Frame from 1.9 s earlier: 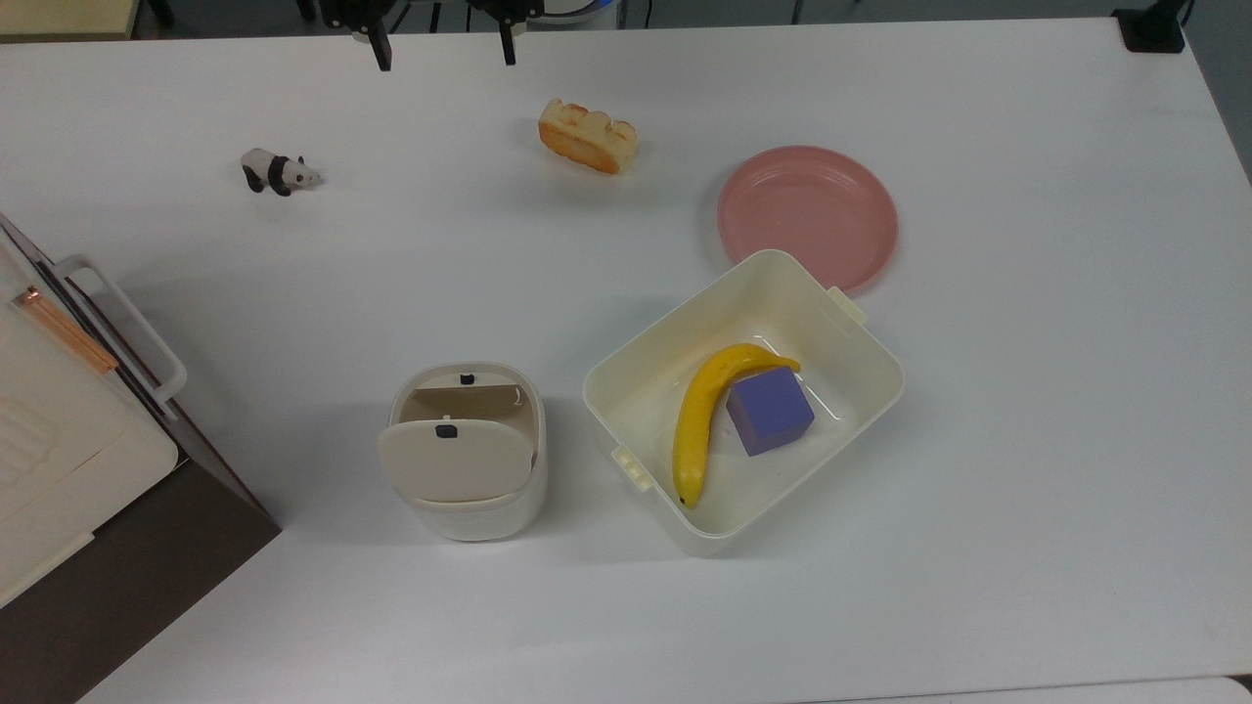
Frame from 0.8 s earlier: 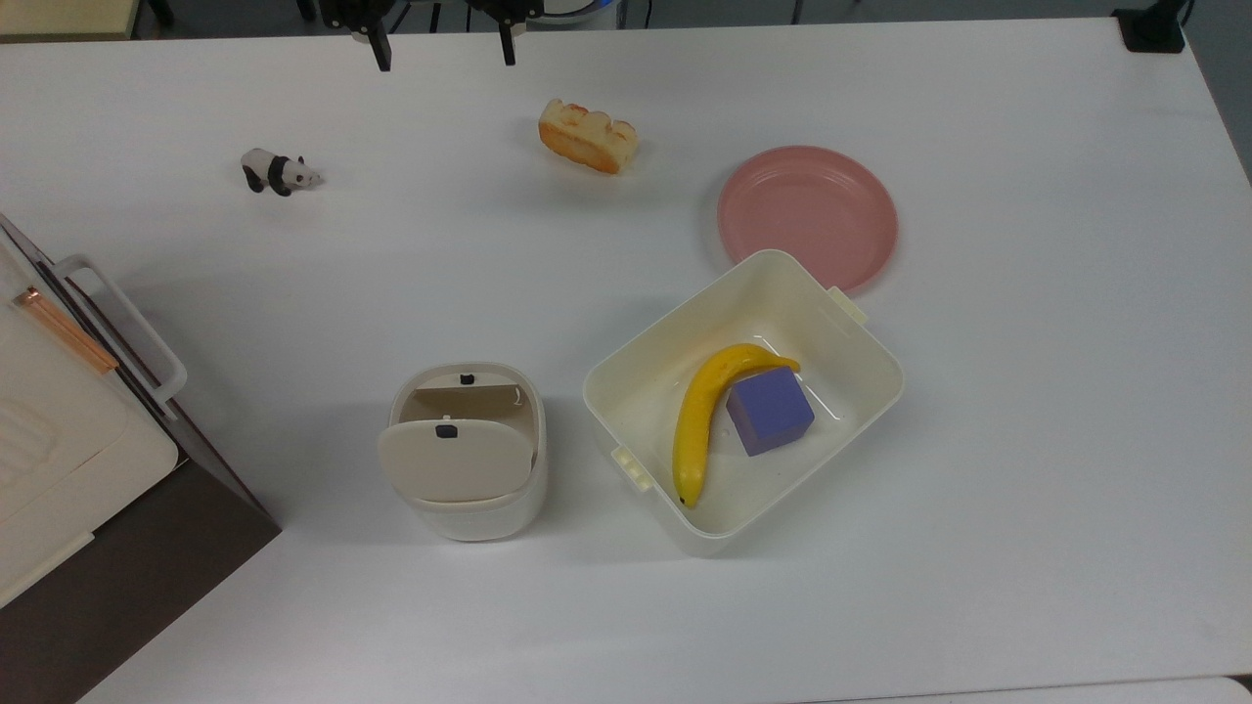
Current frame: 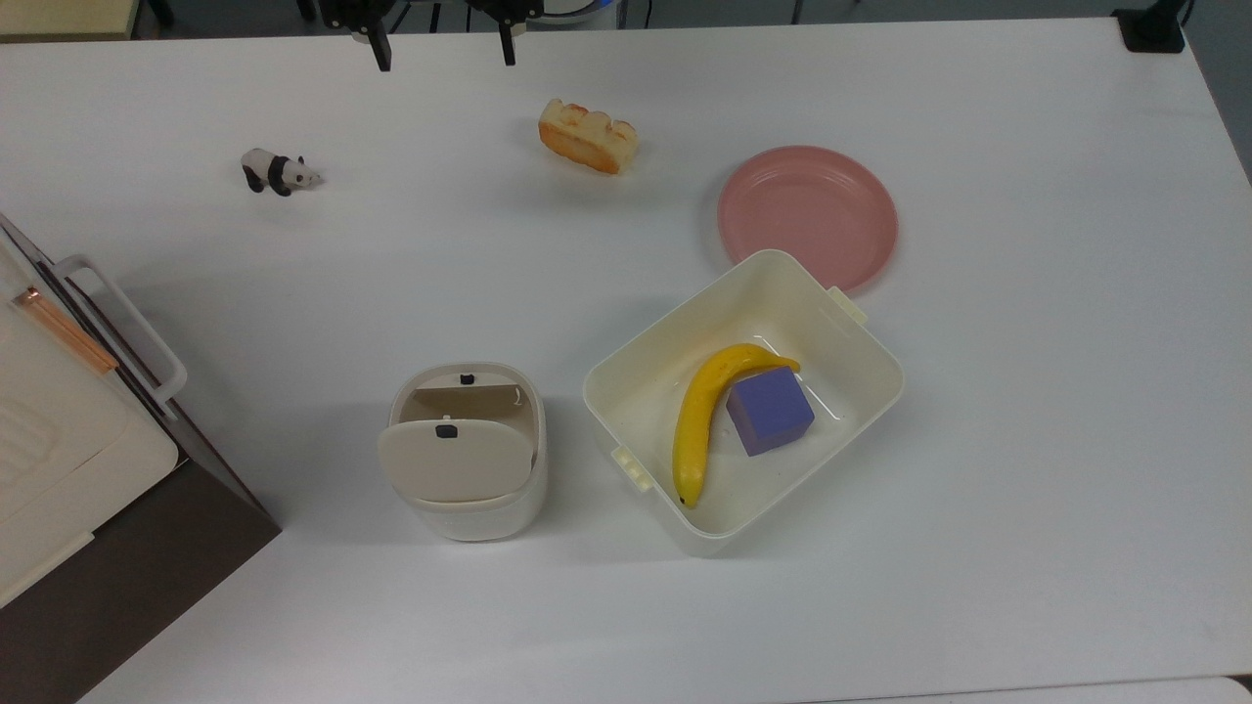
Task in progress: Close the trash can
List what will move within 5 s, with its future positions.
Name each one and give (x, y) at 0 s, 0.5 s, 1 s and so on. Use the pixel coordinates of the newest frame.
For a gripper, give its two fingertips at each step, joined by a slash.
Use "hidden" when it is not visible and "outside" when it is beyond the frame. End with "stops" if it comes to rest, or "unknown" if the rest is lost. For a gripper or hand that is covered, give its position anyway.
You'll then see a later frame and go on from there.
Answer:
gripper: (394, 70)/(506, 64) (394, 70)/(506, 64) (394, 70)/(506, 64) (391, 73)/(503, 68) (377, 72)/(489, 68) (321, 77)/(433, 78) (328, 94)/(438, 94) stops

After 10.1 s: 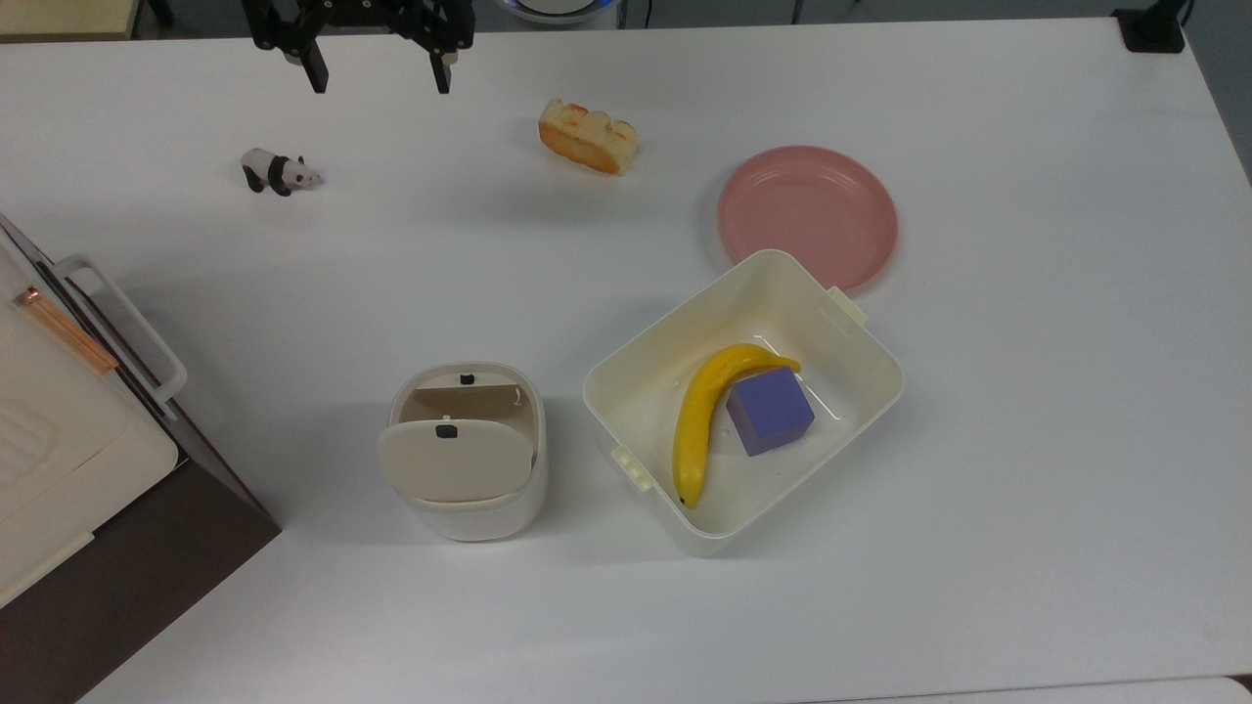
gripper: (331, 92)/(442, 92) (331, 92)/(442, 92) (331, 92)/(442, 92) (331, 92)/(442, 92) (330, 92)/(441, 92) (330, 92)/(441, 92) (344, 93)/(456, 92) (383, 96)/(496, 90) (387, 98)/(500, 91) (406, 115)/(518, 106) (407, 123)/(518, 114)

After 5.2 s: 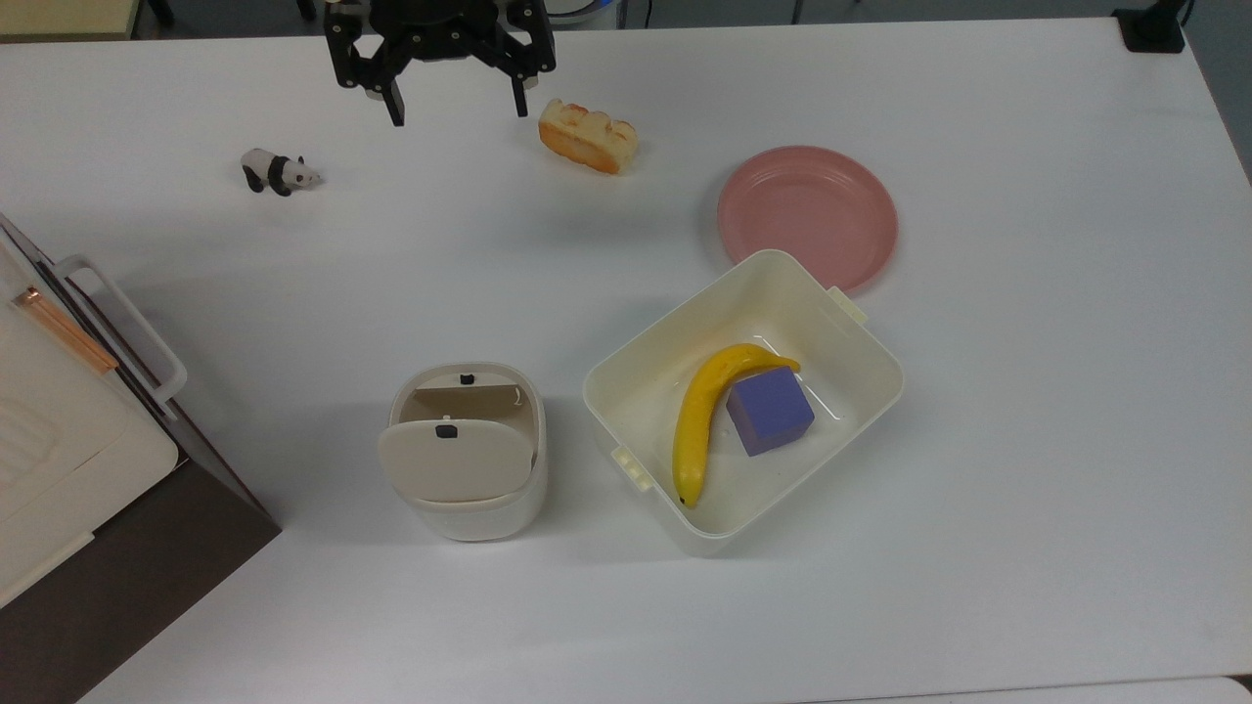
gripper: (407, 123)/(518, 114) (407, 123)/(518, 114) (407, 123)/(518, 114) (406, 123)/(517, 114) (406, 123)/(517, 114) (402, 122)/(513, 113) (383, 112)/(497, 106) (383, 108)/(495, 102) (424, 139)/(453, 138) (416, 255)/(417, 255) (403, 394)/(404, 394)

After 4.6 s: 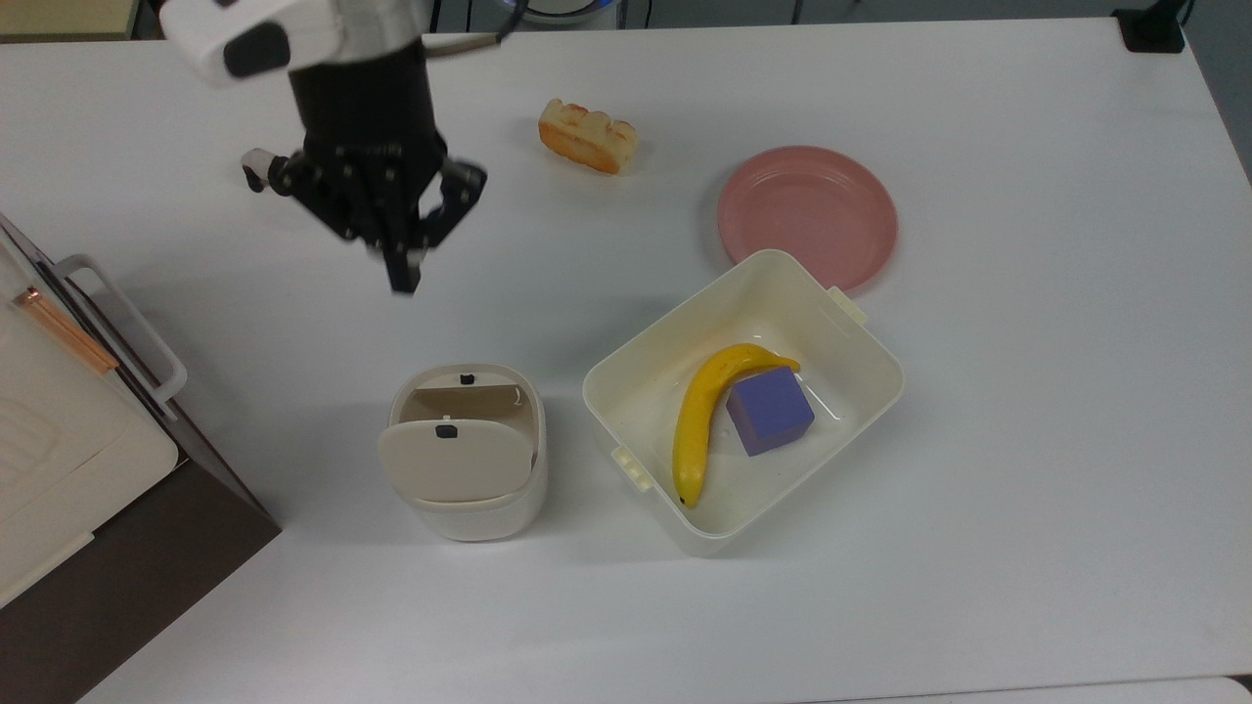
small white lidded trash can: (466, 452) (466, 452) (466, 452) (466, 452) (466, 452) (466, 452) (467, 452) (467, 452) (470, 452) (480, 465) (485, 475)
gripper: (406, 291)/(407, 291) (408, 408)/(409, 409) (433, 440)/(434, 441) (423, 448)/(424, 448) (442, 434)/(443, 434) (466, 395)/(467, 395) (427, 386)/(428, 386) (429, 386)/(430, 386) (434, 386)/(434, 386) (451, 393)/(452, 394) (457, 415)/(458, 415)

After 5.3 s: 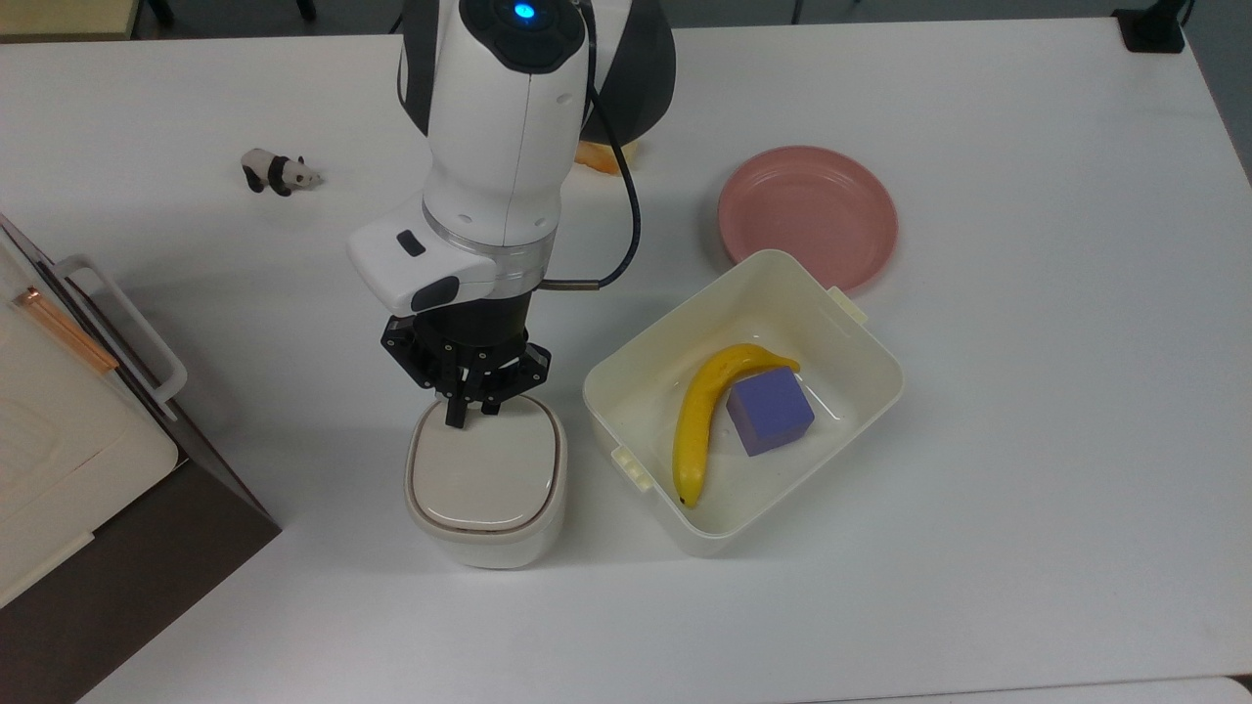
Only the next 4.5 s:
gripper: (457, 423)/(458, 424) (493, 428)/(493, 428) (493, 428)/(494, 428) (491, 418)/(492, 419) (487, 411)/(488, 411) (409, 375)/(410, 375) (373, 187)/(378, 188) (339, 153)/(416, 156) (333, 86)/(451, 86) (356, 47)/(473, 50)

